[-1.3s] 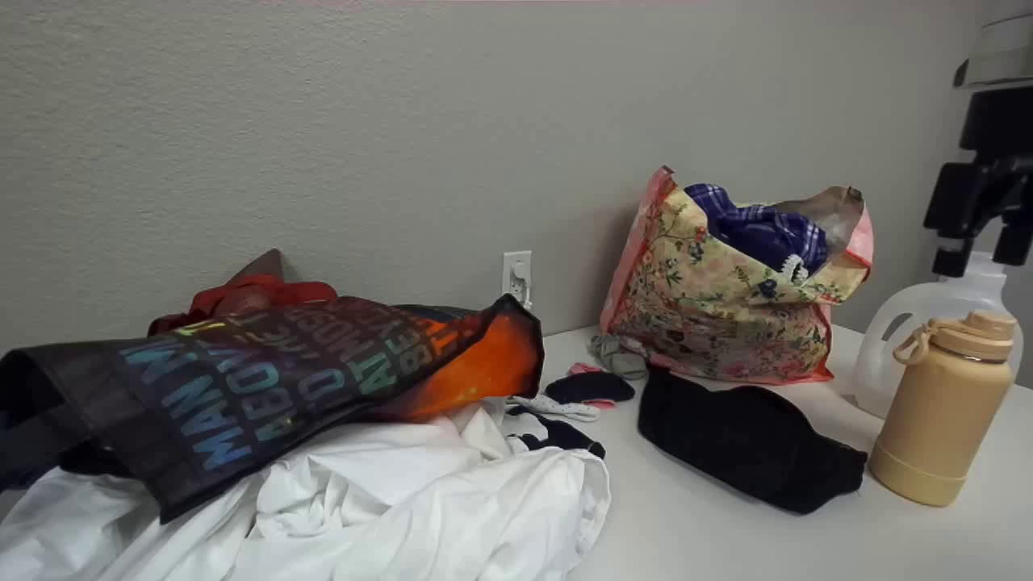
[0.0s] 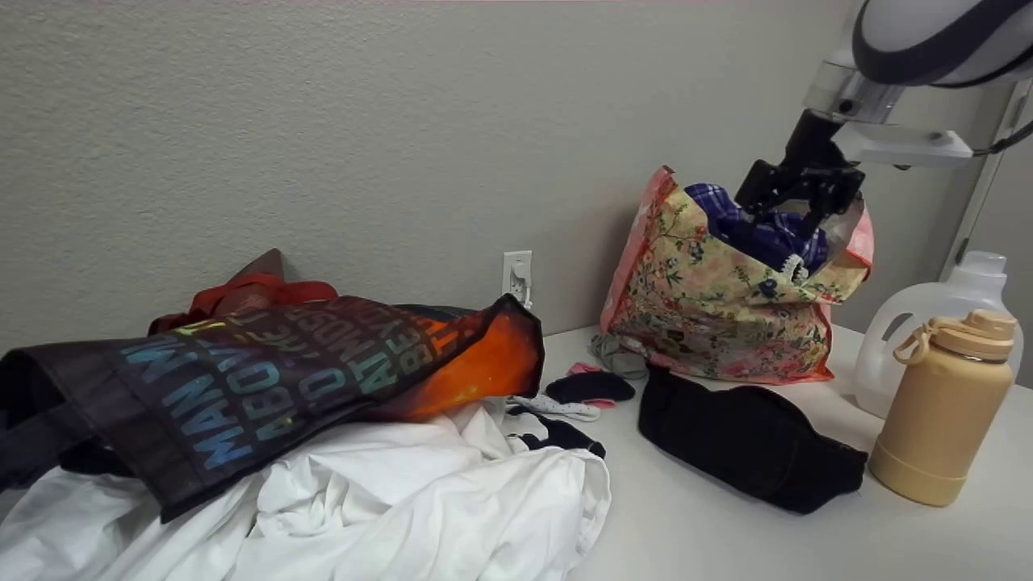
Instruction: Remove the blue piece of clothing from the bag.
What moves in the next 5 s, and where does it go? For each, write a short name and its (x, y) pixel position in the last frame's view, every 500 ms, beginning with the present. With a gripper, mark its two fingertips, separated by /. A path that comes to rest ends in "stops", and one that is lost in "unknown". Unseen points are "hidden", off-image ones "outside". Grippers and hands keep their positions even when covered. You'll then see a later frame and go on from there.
navy knitted sweater with white trim: (765, 258) (765, 258) (765, 258) (765, 258) (764, 262) (762, 264) (758, 246) (758, 213) (763, 169) (769, 124) (798, 102)
gripper: (798, 238)/(745, 236) (801, 222)/(748, 221) (804, 236)/(749, 236) (791, 248)/(737, 247) (790, 258)/(748, 256) (774, 261)/(762, 261) (759, 244)/(755, 244) (781, 167)/(777, 167) (805, 108)/(801, 107) outside outside

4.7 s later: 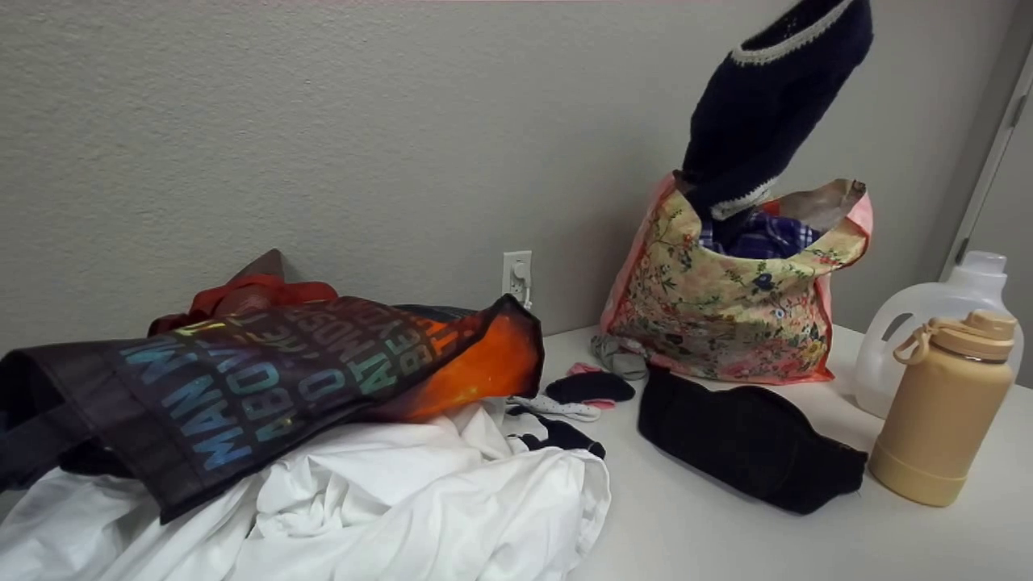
navy knitted sweater with white trim: (772, 103) (822, 102) (868, 102) (875, 117) (848, 146) (785, 195) (739, 307) (754, 431) (726, 468) (723, 474) (718, 471)
gripper: outside outside outside outside outside outside (742, 142)/(737, 142) (779, 320)/(774, 321) (738, 385)/(732, 385) (730, 419)/(723, 418) (740, 398)/(693, 391)

